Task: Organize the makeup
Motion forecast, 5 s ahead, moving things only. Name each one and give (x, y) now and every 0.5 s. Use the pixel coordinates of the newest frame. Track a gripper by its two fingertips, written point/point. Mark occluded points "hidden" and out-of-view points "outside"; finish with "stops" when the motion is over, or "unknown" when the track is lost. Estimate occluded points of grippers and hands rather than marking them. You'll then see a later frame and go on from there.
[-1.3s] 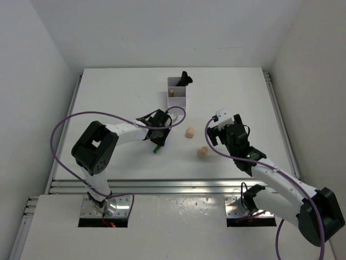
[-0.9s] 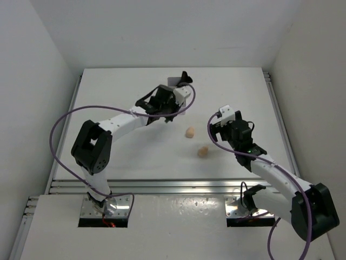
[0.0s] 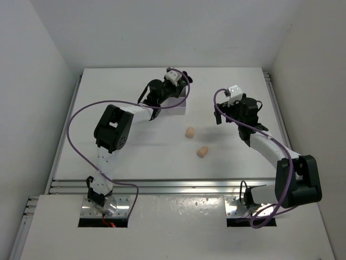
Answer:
small green tube: hidden (183, 89) (174, 94) (174, 94) hidden hidden hidden hidden hidden hidden hidden
beige makeup sponge: (203, 152) (203, 152) (203, 152) (203, 152) (203, 152) (197, 132) (192, 114) hidden hidden hidden hidden
robot's left gripper: (184, 82)/(186, 83) (182, 86)/(185, 89) (171, 73)/(179, 80) (135, 72)/(147, 80) (122, 113)/(137, 120) (122, 125)/(136, 131) (121, 134)/(136, 138) stops
robot's right gripper: (215, 112)/(232, 105) (215, 119)/(232, 112) (206, 143)/(218, 132) (200, 153)/(212, 145) (198, 154)/(207, 147) (201, 151)/(202, 150) (179, 93)/(181, 93) (179, 102)/(180, 101) (174, 104)/(184, 102) (171, 105)/(184, 102) (179, 120)/(194, 116)

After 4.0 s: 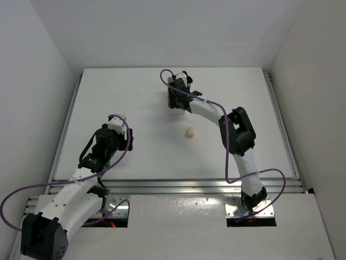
beige makeup sponge: (190, 132) (190, 132) (190, 132) (190, 132) (191, 132) (183, 123) (174, 103) stops
robot's right gripper: (174, 103)/(183, 102) (170, 105)/(184, 102) (178, 118)/(194, 114) (187, 132)/(197, 130) (191, 132)/(192, 132) (184, 123)/(184, 123) (177, 104)/(177, 104) (176, 104)/(176, 102) (177, 106)/(177, 97) (186, 105)/(194, 88) (234, 125)/(254, 127)

